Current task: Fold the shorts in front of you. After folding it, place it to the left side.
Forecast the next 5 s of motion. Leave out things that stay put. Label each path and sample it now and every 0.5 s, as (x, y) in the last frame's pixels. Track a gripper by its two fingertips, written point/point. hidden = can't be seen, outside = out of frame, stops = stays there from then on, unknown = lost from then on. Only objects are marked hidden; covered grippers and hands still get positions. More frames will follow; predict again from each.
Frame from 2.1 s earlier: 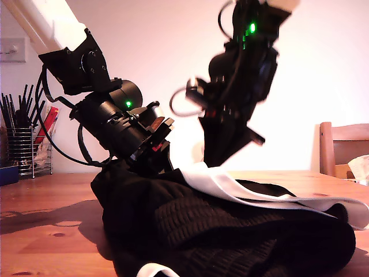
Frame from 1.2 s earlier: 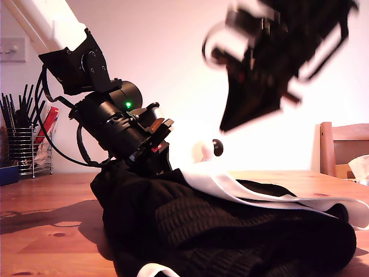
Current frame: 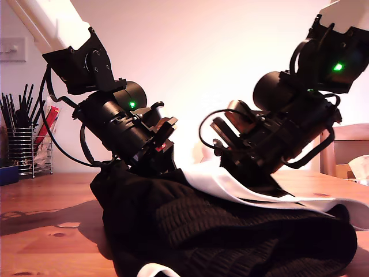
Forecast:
black shorts with white trim: (218, 227) (214, 227) (209, 228) (209, 229) (211, 228) (212, 228) (211, 229) (210, 232) (210, 235) (195, 229) (164, 217)
robot's left gripper: (189, 199)/(189, 199) (186, 201)/(186, 201) (186, 209)/(186, 209) (188, 223)/(188, 223) (192, 223)/(192, 222) (193, 222)/(193, 222) (194, 222)/(194, 222) (195, 221)/(195, 221) (196, 221)/(196, 221) (170, 212)/(170, 212) (148, 211)/(148, 211)
robot's right gripper: (205, 210)/(205, 210) (165, 204)/(165, 204) (149, 149)/(149, 150) (123, 174)/(124, 176) (175, 161)/(176, 162) (208, 185)/(209, 185) (195, 212)/(196, 212) (116, 210)/(117, 211) (89, 236)/(91, 236) (122, 193)/(123, 193) (191, 171)/(192, 171)

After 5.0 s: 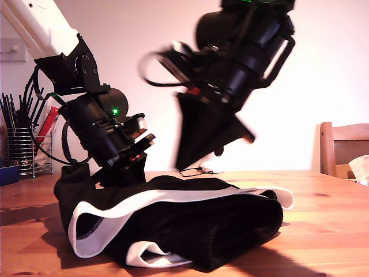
black shorts with white trim: (164, 217) (176, 225) (118, 230) (105, 229) (85, 227) (82, 227) (85, 227) (84, 226) (80, 223) (104, 230) (135, 227)
robot's left gripper: (148, 211)/(148, 211) (151, 218)/(151, 218) (91, 224)/(92, 223) (74, 224)/(78, 223) (74, 224)/(78, 223) (73, 224)/(77, 223) (73, 225)/(77, 223) (73, 225)/(77, 223) (73, 225)/(77, 223) (92, 225)/(97, 222) (137, 205)/(140, 201)
robot's right gripper: (191, 171)/(192, 171) (243, 186)/(274, 192) (219, 182)/(262, 196) (191, 209)/(233, 230) (152, 209)/(193, 235) (137, 210)/(179, 245) (149, 210)/(191, 241) (151, 216)/(174, 230) (150, 223)/(154, 224) (198, 225)/(199, 225) (239, 192)/(240, 193)

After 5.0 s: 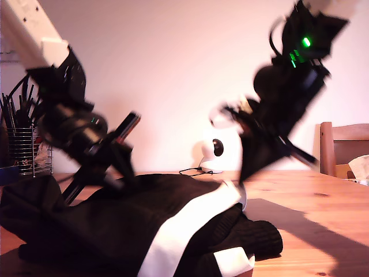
black shorts with white trim: (135, 227) (135, 227) (135, 228) (136, 228) (137, 229) (166, 226) (177, 222) (183, 218) (184, 214) (172, 214) (166, 214)
robot's left gripper: (137, 205)/(140, 201) (149, 192)/(152, 188) (141, 207)/(145, 204) (114, 196)/(119, 193) (102, 215)/(107, 213) (103, 218)/(106, 217) (123, 216)/(124, 216) (136, 203)/(136, 203) (126, 154)/(135, 149) (83, 170)/(109, 157) (88, 191)/(115, 174)
robot's right gripper: (239, 192)/(240, 193) (231, 163)/(239, 168) (187, 155)/(203, 167) (180, 157)/(189, 162) (194, 197)/(194, 197) (220, 206)/(221, 206) (239, 214)/(240, 214) (237, 216)/(238, 216) (229, 214)/(229, 214) (219, 211)/(219, 211) (212, 211)/(213, 211)

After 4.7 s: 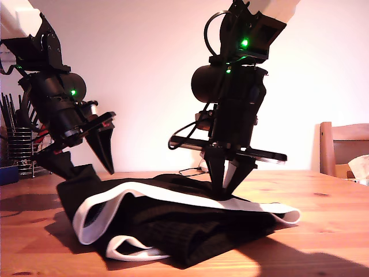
black shorts with white trim: (170, 214) (163, 215) (160, 215) (161, 217) (161, 219) (125, 215) (126, 206) (166, 200) (170, 198) (168, 197) (185, 200)
robot's left gripper: (84, 190)/(112, 175) (84, 209)/(112, 193) (89, 213)/(118, 193) (104, 220)/(130, 204) (100, 223)/(106, 219) (78, 208)/(83, 207) (89, 198)/(94, 196) (125, 189)/(130, 187) (127, 178)/(131, 176) (129, 176)/(134, 174) (148, 177)/(152, 175)
robot's right gripper: (216, 211)/(217, 211) (211, 211)/(212, 211) (205, 208)/(206, 208) (201, 206)/(201, 206) (193, 206)/(194, 206) (199, 197)/(199, 197) (197, 176)/(198, 176) (193, 171)/(194, 171) (200, 178)/(200, 178) (209, 143)/(210, 143) (208, 172)/(209, 172)

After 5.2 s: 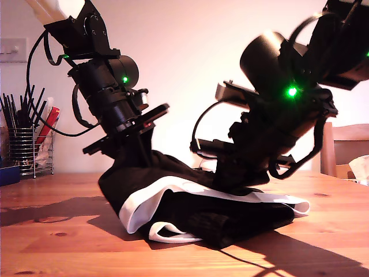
black shorts with white trim: (193, 202) (167, 200) (157, 200) (156, 195) (166, 189) (178, 200) (185, 203) (194, 207) (205, 212) (204, 212) (199, 212)
robot's left gripper: (146, 179)/(150, 177) (116, 187)/(120, 186) (118, 186)/(122, 185) (133, 150)/(137, 149) (150, 151)/(154, 151) (187, 173)/(190, 175) (200, 183)/(203, 185) (210, 202)/(213, 206) (211, 207)/(214, 211) (216, 216)/(217, 222) (224, 218)/(224, 224)
robot's right gripper: (211, 193)/(211, 193) (206, 190)/(206, 190) (196, 210)/(196, 210) (183, 211)/(184, 211) (204, 208)/(204, 209) (203, 212)/(204, 212) (213, 215)/(213, 215) (224, 189)/(225, 190) (227, 162)/(227, 162) (219, 122)/(219, 123) (209, 148)/(210, 148)

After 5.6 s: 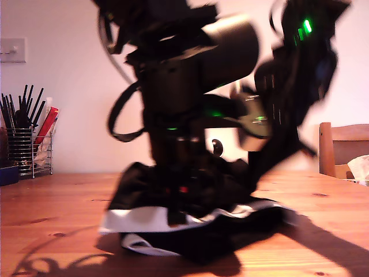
black shorts with white trim: (193, 212) (186, 207) (186, 207) (186, 207) (185, 209) (184, 212) (183, 209) (181, 206) (183, 207) (184, 208) (186, 208)
robot's left gripper: (179, 209)/(179, 215) (177, 212)/(177, 218) (178, 212)/(178, 218) (178, 212)/(179, 217) (174, 209)/(175, 214) (167, 206)/(167, 211) (167, 188)/(168, 192) (152, 181)/(159, 203) (146, 101)/(159, 106) (150, 140)/(150, 140) (165, 145)/(165, 145)
robot's right gripper: (249, 194)/(250, 195) (250, 222)/(251, 222) (232, 132)/(233, 132) (199, 130)/(199, 130) (209, 190)/(210, 190) (218, 207)/(218, 207) (219, 207)/(219, 207) (219, 203)/(219, 204) (219, 204)/(219, 204) (219, 206)/(219, 206) (220, 186)/(221, 187)

